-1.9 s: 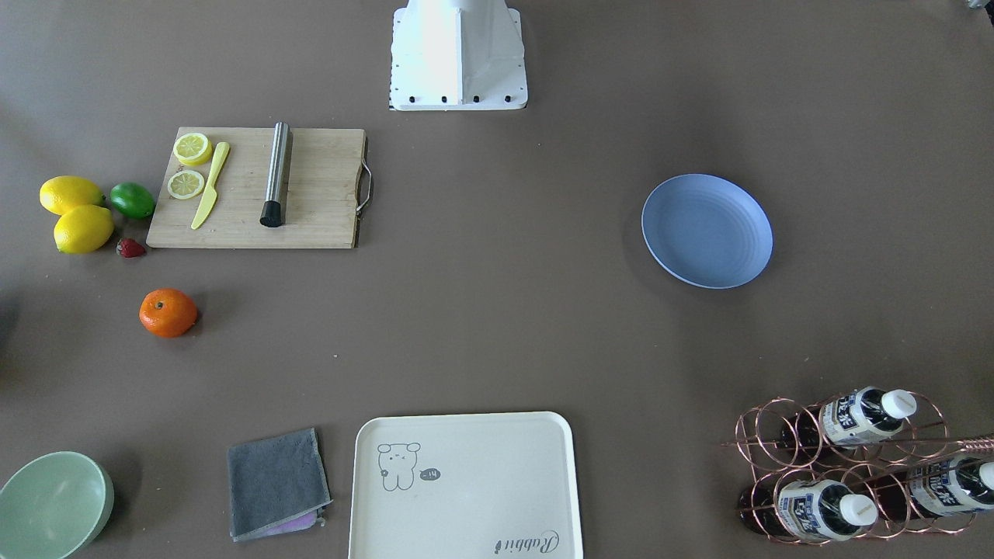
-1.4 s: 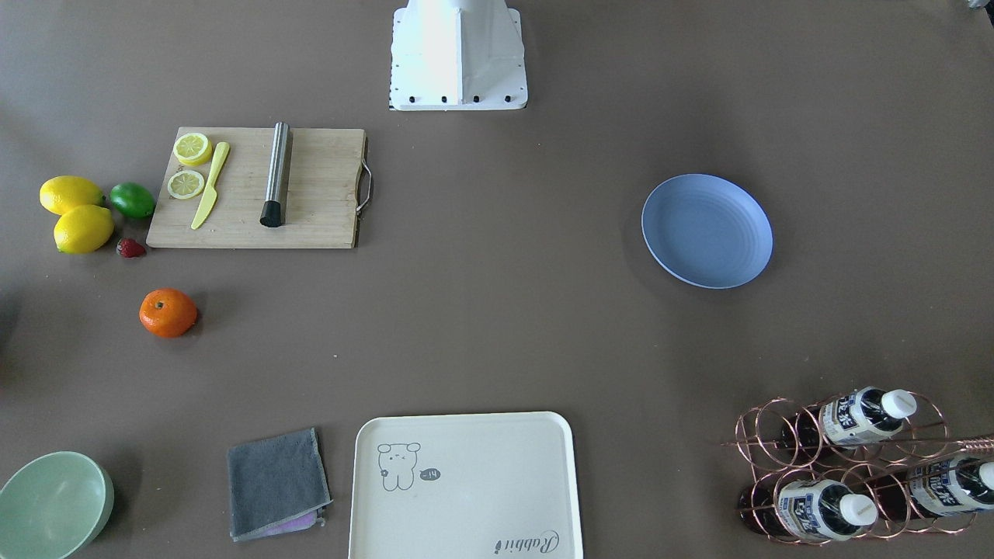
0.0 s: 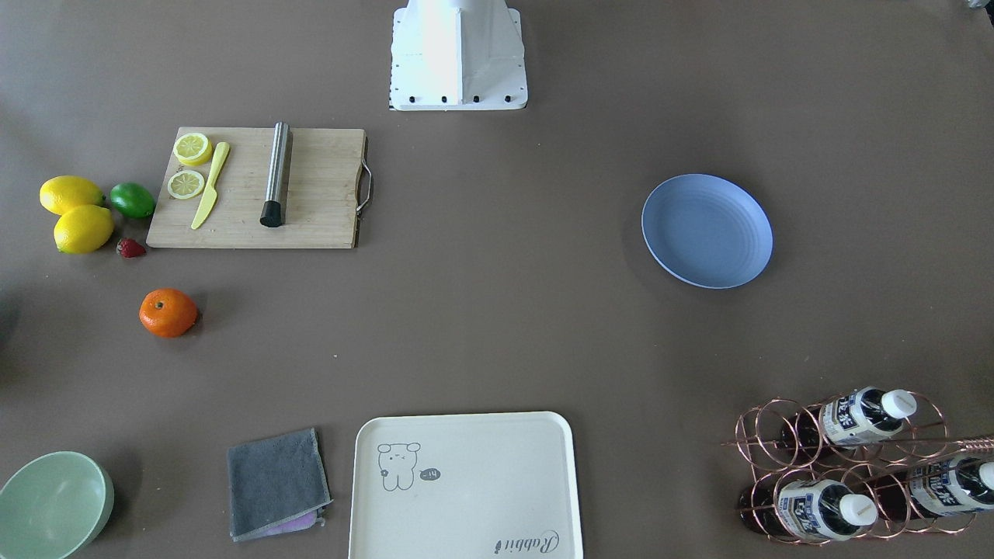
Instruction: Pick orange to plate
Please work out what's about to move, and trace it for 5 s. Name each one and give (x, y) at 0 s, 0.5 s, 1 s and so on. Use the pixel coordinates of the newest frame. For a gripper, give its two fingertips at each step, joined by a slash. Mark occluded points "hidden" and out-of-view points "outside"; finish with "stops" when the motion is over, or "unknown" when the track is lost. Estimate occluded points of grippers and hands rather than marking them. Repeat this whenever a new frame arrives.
blue plate: (707, 231) (707, 231) (707, 231) (707, 231) (707, 231) (694, 225) (679, 219) (620, 233) (545, 254) (472, 275) (472, 276)
robot's left gripper: outside (945, 246)/(893, 233) (822, 262)/(777, 254) (791, 259)/(752, 250) (768, 255)/(753, 251) (761, 251)/(758, 250) (745, 231)/(744, 230) (634, 254)/(632, 254) (542, 270)/(540, 269) (534, 274)/(531, 274) (583, 275)/(540, 271)
robot's right gripper: outside outside outside (2, 271)/outside (5, 271)/outside (6, 271)/outside (7, 271)/outside (8, 270)/outside (8, 271)/outside (10, 271)/outside (16, 276)/outside

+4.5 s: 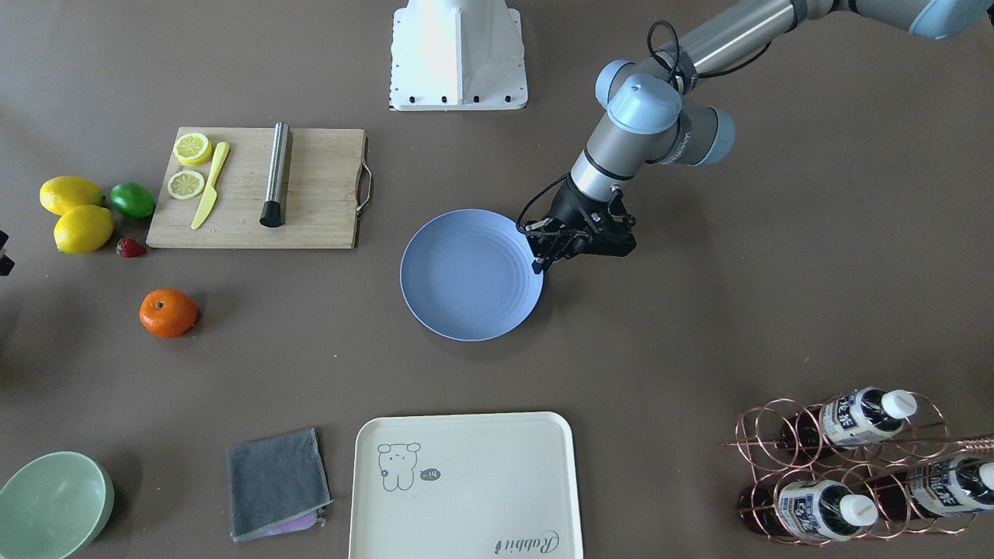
orange: (168, 312) (168, 312) (168, 312) (168, 312) (168, 312) (168, 312) (168, 312) (168, 312) (167, 313) (190, 309) (271, 293)
robot's left gripper: (534, 274)/(531, 274) (581, 276)/(539, 271) (759, 266)/(708, 254) (992, 242)/(930, 225) outside outside stops
robot's right gripper: (10, 271)/outside (16, 276)/outside (57, 295)/outside (121, 308)/(53, 312) (148, 311)/(83, 314) (166, 312)/(102, 315) (187, 315)/(126, 317) (200, 312)/(141, 315) (203, 312)/(145, 315) (199, 314)/(152, 315) (253, 304)/(207, 304)

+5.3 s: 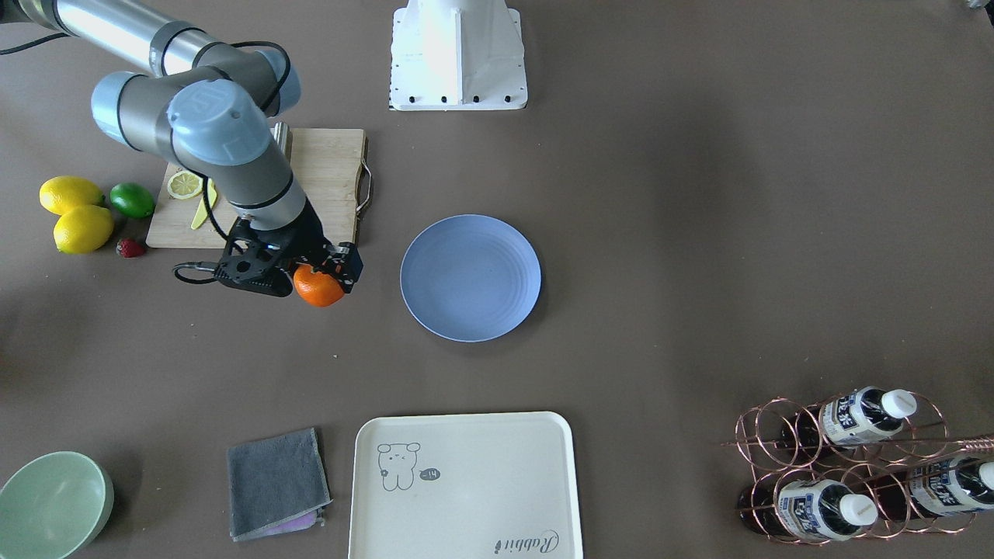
orange: (320, 283) (408, 264) (466, 255) (471, 266) stops
robot's right gripper: (345, 288)/(301, 281) (459, 267)/(418, 254) (491, 261)/(451, 248) (492, 273)/(452, 260) (492, 277)/(446, 265) (441, 309)/(382, 296) (179, 321)/(102, 321) outside outside outside outside

